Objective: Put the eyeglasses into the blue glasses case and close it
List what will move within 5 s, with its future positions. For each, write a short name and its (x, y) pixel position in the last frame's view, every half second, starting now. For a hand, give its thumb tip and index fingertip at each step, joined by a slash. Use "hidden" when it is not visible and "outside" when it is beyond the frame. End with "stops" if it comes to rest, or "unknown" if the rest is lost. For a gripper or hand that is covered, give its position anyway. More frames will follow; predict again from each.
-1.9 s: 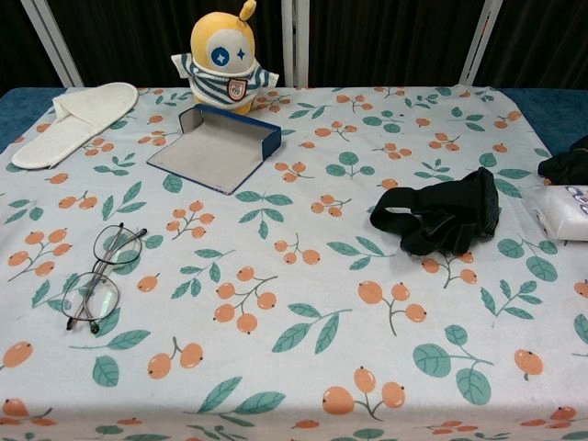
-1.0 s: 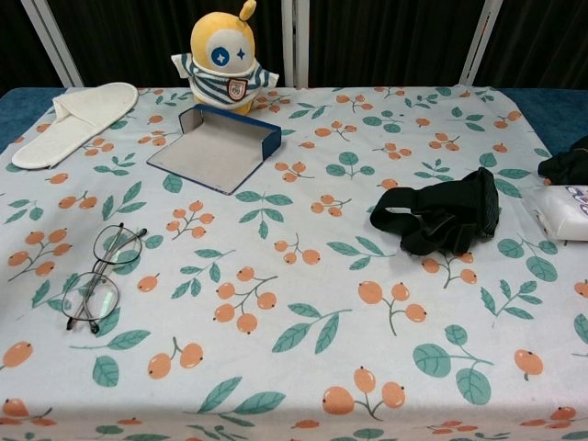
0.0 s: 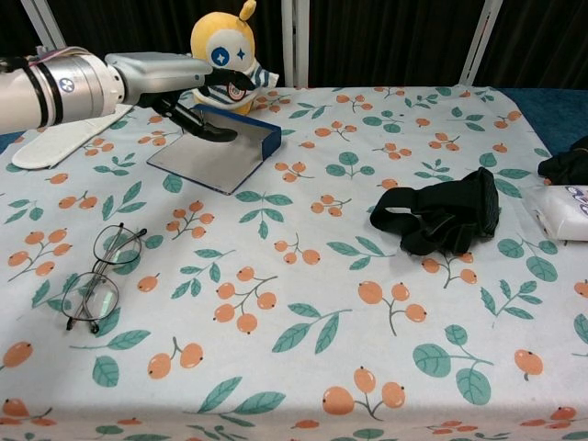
blue glasses case: (216, 149) (216, 149) (212, 149) (196, 156) (171, 170) (162, 177) (167, 175) stops
five-fingered robot hand: (234, 135)/(253, 87) (238, 145)/(259, 104) (233, 154)/(255, 117) (222, 154)/(245, 115) (202, 154)/(232, 111) (175, 153)/(197, 121) (164, 145)/(164, 128) (166, 139)/(158, 125) (168, 121)/(156, 96) (115, 155)/(122, 114) (136, 234)/(150, 166)

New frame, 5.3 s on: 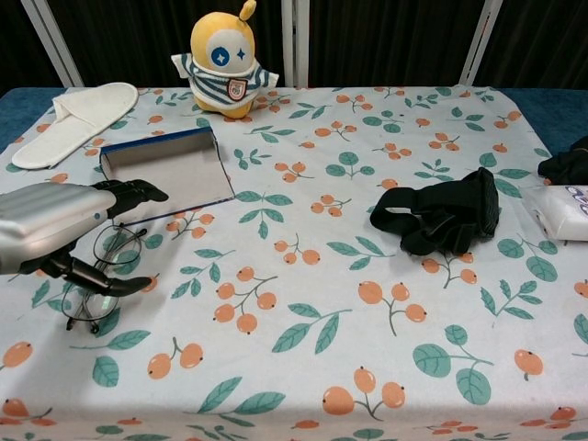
round wire-frame eyeglasses: (104, 277) (104, 277) (88, 259) (82, 260) (82, 260) (82, 260) (80, 257) (85, 236) (115, 196) (144, 174) (158, 166)
five-fingered robot hand: (149, 281)/(166, 198) (119, 312)/(149, 220) (43, 297)/(89, 209) (42, 277)/(79, 189) (70, 260)/(88, 228) (84, 254)/(89, 240) (83, 249)/(83, 243) (84, 230)/(84, 226) (113, 193)/(114, 189) (143, 172)/(144, 167) (157, 165)/(158, 158)

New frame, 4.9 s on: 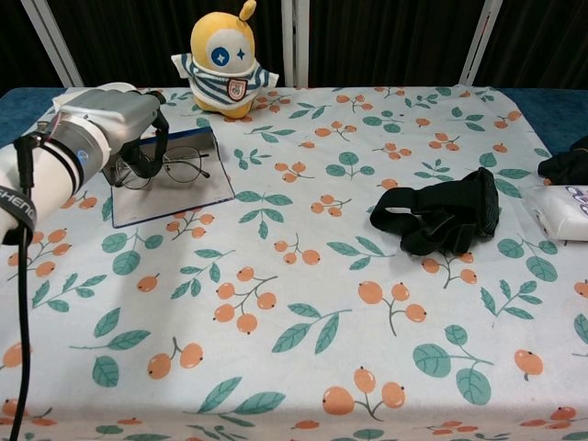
round wire-frame eyeglasses: (159, 168) (157, 161) (158, 161) (160, 160) (161, 158) (164, 155) (162, 151) (162, 151) (162, 151) (162, 150) (166, 149)
five-fingered robot hand: (158, 167)/(159, 161) (156, 160)/(157, 153) (155, 157)/(159, 148) (161, 163)/(168, 152) (170, 173)/(180, 163) (172, 178)/(184, 167) (164, 172)/(174, 162) (162, 181)/(175, 161) (162, 220)/(176, 179) (174, 219)/(174, 184) (157, 200)/(161, 180)

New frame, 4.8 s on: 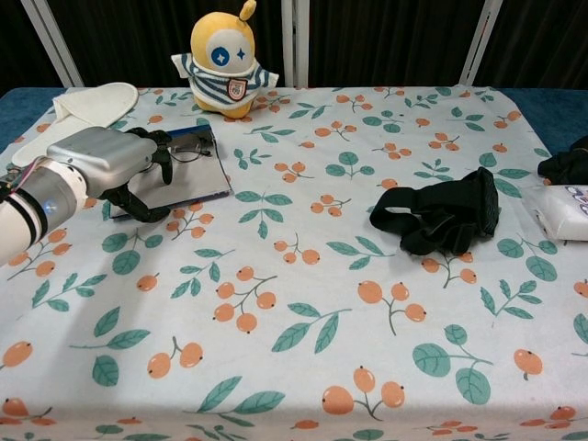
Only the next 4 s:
blue glasses case: (164, 172) (165, 158) (160, 167) (153, 173) (108, 188) (74, 206) (74, 219) (57, 234) (57, 234)
round wire-frame eyeglasses: (162, 150) (174, 149) (167, 161) (159, 173) (117, 194) (79, 216) hidden hidden hidden
five-fingered robot hand: (168, 210)/(167, 182) (141, 184)/(151, 178) (145, 178)/(153, 167) (138, 168)/(146, 156) (73, 162)/(85, 153) (77, 165)/(90, 170) (103, 185)/(116, 180) (73, 186)/(99, 88) outside

